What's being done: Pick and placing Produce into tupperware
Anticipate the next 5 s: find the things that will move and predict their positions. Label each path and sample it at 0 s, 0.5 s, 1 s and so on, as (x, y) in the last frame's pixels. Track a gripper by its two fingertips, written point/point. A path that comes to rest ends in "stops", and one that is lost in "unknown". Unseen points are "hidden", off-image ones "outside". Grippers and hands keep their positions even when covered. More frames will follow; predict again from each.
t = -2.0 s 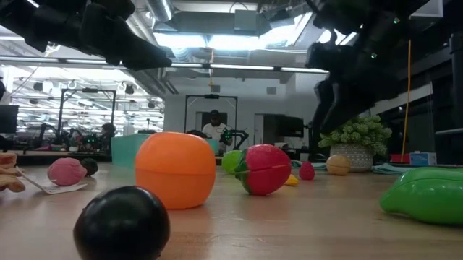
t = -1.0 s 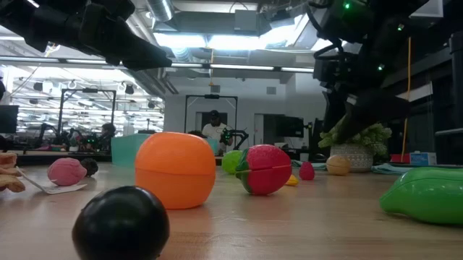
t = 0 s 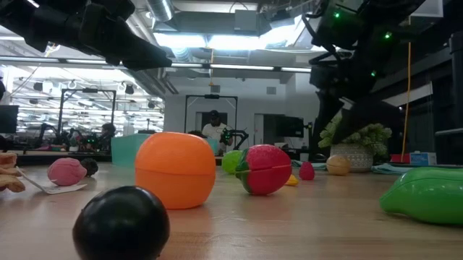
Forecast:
tan toy potato: (338, 165) (338, 165) (337, 165) (337, 165) (336, 165) (336, 165) (336, 165) (338, 165) (320, 136) (302, 108) (285, 85)
robot's right gripper: (333, 144)/(320, 131) (349, 151)/(328, 139) (356, 164)/(330, 154) (349, 176)/(323, 165) (348, 176)/(325, 165) (348, 177)/(327, 167) (347, 177)/(329, 168) (345, 176)/(331, 169) (333, 170)/(324, 163) (300, 114)/(298, 112) (277, 95)/(274, 94)

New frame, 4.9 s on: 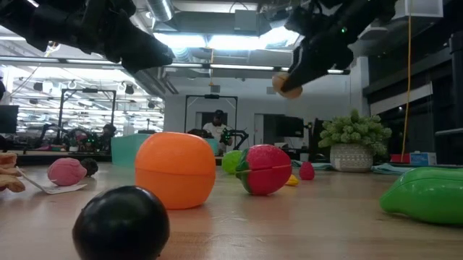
tan toy potato: (287, 85) (274, 85) (260, 85) (250, 94) (231, 92) (222, 82) (213, 75) (211, 77) (208, 77) stops
robot's left gripper: (172, 61)/(167, 50) (173, 62)/(168, 47) (176, 60)/(178, 34) (195, 85)/(204, 59) (211, 86)/(222, 61) (211, 88)/(221, 63) (211, 89)/(221, 63) (210, 88)/(221, 62) (211, 90)/(221, 68) (212, 89)/(220, 70) (213, 86)/(219, 72)
robot's right gripper: (282, 91)/(279, 90) (264, 102)/(262, 99) (254, 91)/(254, 86) (245, 103)/(243, 97) (228, 100)/(226, 93) (218, 90)/(217, 82) (209, 82)/(209, 74) (206, 81)/(206, 74) (203, 84)/(204, 76) stops

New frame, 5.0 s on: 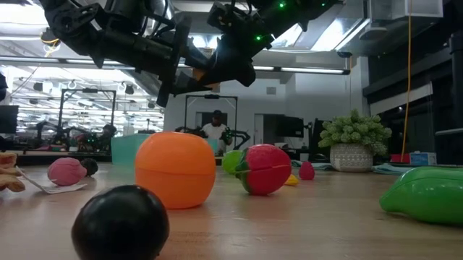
tan toy potato: (206, 76) (205, 76) (195, 69) (185, 63) (174, 56) (171, 62) (167, 69) (166, 71) (164, 90) (162, 106) (163, 111)
robot's left gripper: (213, 86)/(219, 72) (213, 86)/(219, 73) (213, 75)/(217, 63) (191, 59)/(195, 49) (182, 64)/(187, 56) (178, 72)/(183, 66) (174, 79)/(179, 74) (173, 80)/(179, 75) (167, 91)/(172, 88) (167, 115)/(172, 114) (167, 119)/(170, 118)
robot's right gripper: (202, 82)/(203, 74) (203, 86)/(204, 74) (226, 100)/(228, 90) (254, 75)/(259, 73) (286, 89)/(290, 87) (284, 86)/(288, 88) (282, 81)/(287, 84) (280, 77)/(285, 81) (282, 79)/(283, 80) (282, 78)/(282, 78) (283, 82)/(284, 82)

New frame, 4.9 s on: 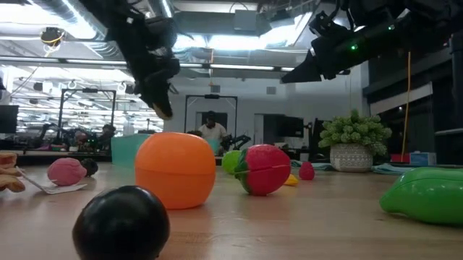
tan toy potato: (162, 108) (166, 123) hidden hidden hidden hidden hidden hidden hidden hidden hidden
robot's left gripper: (165, 117)/(169, 116) (169, 131)/(173, 131) (174, 147)/(177, 148) (176, 149)/(179, 149) (178, 147)/(182, 148) (179, 150)/(183, 151) (175, 157)/(179, 159) (172, 156)/(176, 159) (167, 152)/(171, 156) (179, 118)/(183, 119) (173, 87)/(176, 84)

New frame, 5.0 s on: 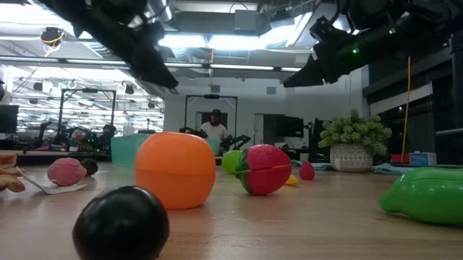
robot's left gripper: (173, 87)/(176, 84) (164, 69)/(164, 65) (163, 65)/(161, 59) (160, 56)/(153, 48) (160, 60)/(150, 50) (187, 82)/(183, 78) (202, 95)/(197, 92) (196, 100)/(187, 96) (181, 122)/(172, 120) (170, 153)/(158, 157) (168, 154)/(154, 157)
robot's right gripper: (284, 84)/(284, 84) (307, 62)/(307, 63) (328, 56)/(328, 57) (335, 48)/(333, 49) (330, 48)/(328, 49) (325, 53)/(324, 54) (324, 60)/(322, 61) stops

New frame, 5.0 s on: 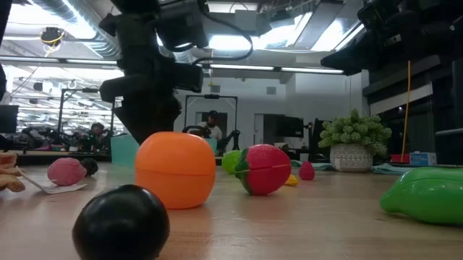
robot's left gripper: (168, 154)/(154, 157) (165, 157)/(145, 165) (165, 169)/(141, 180) (167, 168)/(146, 178) (170, 167)/(148, 178) (167, 169)/(149, 177) (167, 167)/(153, 174) (184, 120)/(177, 121) (186, 73)/(182, 69) (179, 54)/(178, 48) (178, 55)/(176, 48)

